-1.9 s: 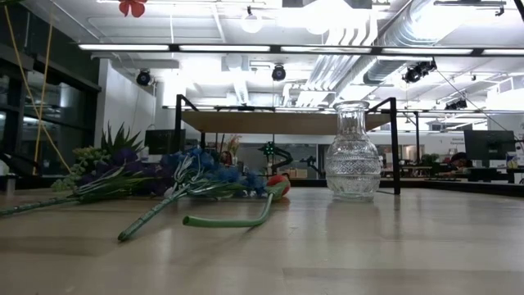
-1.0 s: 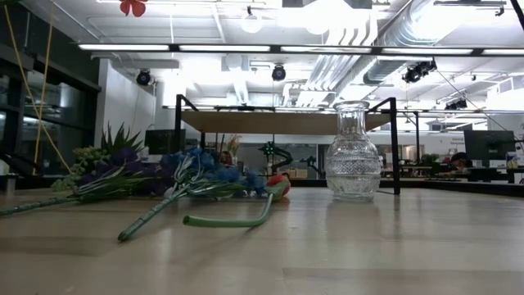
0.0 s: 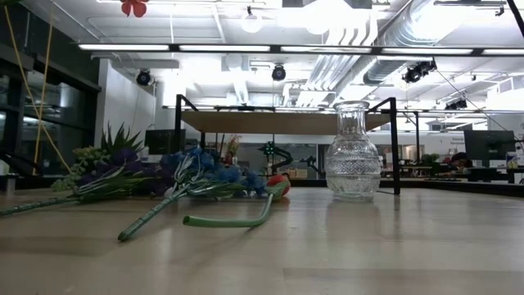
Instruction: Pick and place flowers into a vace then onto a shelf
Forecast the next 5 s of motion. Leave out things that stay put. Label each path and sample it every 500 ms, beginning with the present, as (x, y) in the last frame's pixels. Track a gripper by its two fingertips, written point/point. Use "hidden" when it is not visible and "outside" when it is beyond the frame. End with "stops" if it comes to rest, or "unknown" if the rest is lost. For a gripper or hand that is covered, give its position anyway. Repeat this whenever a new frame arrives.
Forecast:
coral-red open-petalled flower: (134, 7) (97, 3) (110, 7) (132, 8) (136, 7) stops

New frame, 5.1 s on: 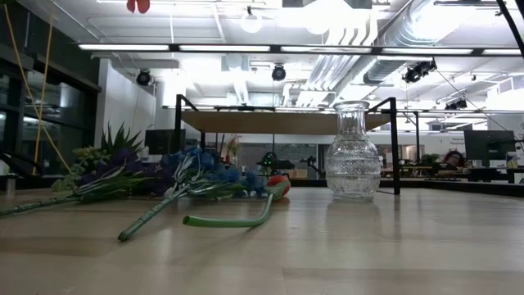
coral-red open-petalled flower: (138, 4) (130, 3) stops
robot's right gripper: outside outside outside outside outside outside outside outside outside outside/(282, 13) outside/(317, 26)

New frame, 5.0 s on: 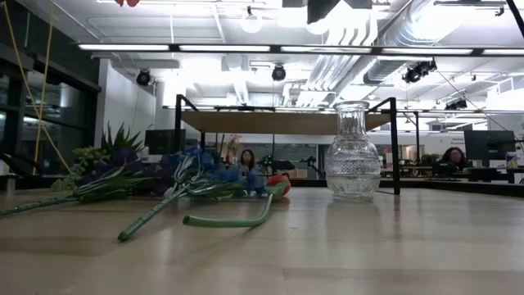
red tulip with green stem: (259, 205) (259, 205) (259, 205) (259, 205) (259, 205) (259, 205) (259, 205) (277, 205) (309, 205) (318, 161) (307, 104)
blue flower bunch: (199, 183) (199, 183) (199, 183) (199, 183) (199, 183) (199, 183) (199, 183) (196, 183) (177, 182) stops
robot's right gripper: outside/(317, 26) (285, 43)/(318, 63) (260, 133)/(292, 139) (261, 153)/(290, 155) (268, 198)/(298, 195) (261, 211)/(290, 208) (266, 213)/(289, 210) (277, 213)/(281, 212) (296, 213)/(297, 213) (302, 166)/(302, 166) (282, 102)/(282, 102)

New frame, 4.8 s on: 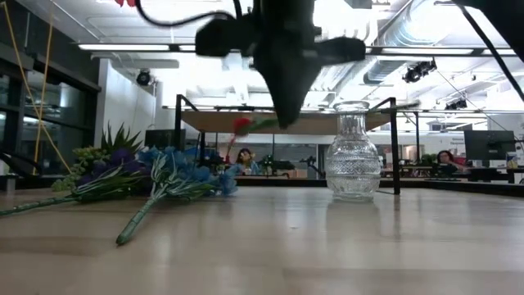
red tulip with green stem: (308, 118) (306, 82) (298, 48) (262, 17) hidden hidden hidden hidden (349, 5) (339, 15) (324, 30)
robot's right gripper: (295, 123)/(295, 123) (286, 97)/(286, 97) (292, 61)/(292, 61) (306, 0)/(306, 0) outside outside outside outside outside outside (299, 7)/(299, 7)

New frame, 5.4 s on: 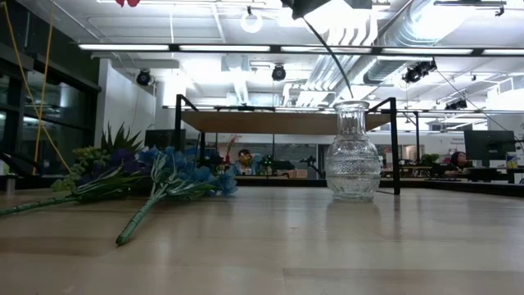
red tulip with green stem: (316, 33) (310, 32) (307, 42) (305, 58) (308, 75) (309, 85) (311, 82) (314, 72) (318, 68) (323, 66) (312, 67)
clear glass vase: (353, 154) (353, 154) (353, 154) (353, 154) (352, 154) (349, 153) (345, 153) stops
robot's right gripper: (298, 19)/(298, 19) (299, 17)/(299, 17) (297, 44)/(297, 44) (302, 65)/(302, 65) (305, 71)/(305, 71) (308, 93)/(308, 93) (311, 96)/(314, 95) (317, 96)/(323, 94) (328, 89)/(337, 85) (338, 91)/(346, 88) (348, 95)/(355, 91)

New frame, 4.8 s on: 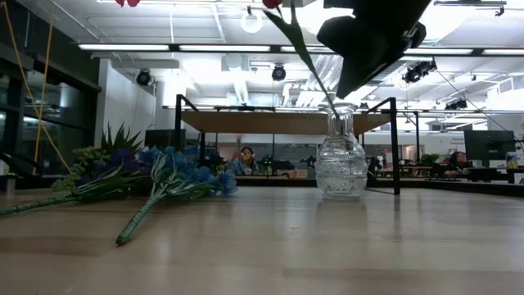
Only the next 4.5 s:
robot's right gripper: (343, 95)/(350, 91) (373, 85)/(379, 83) outside outside outside outside/(200, 2) outside outside/(176, 19) (149, 54)/(176, 94) (138, 50)/(165, 89)

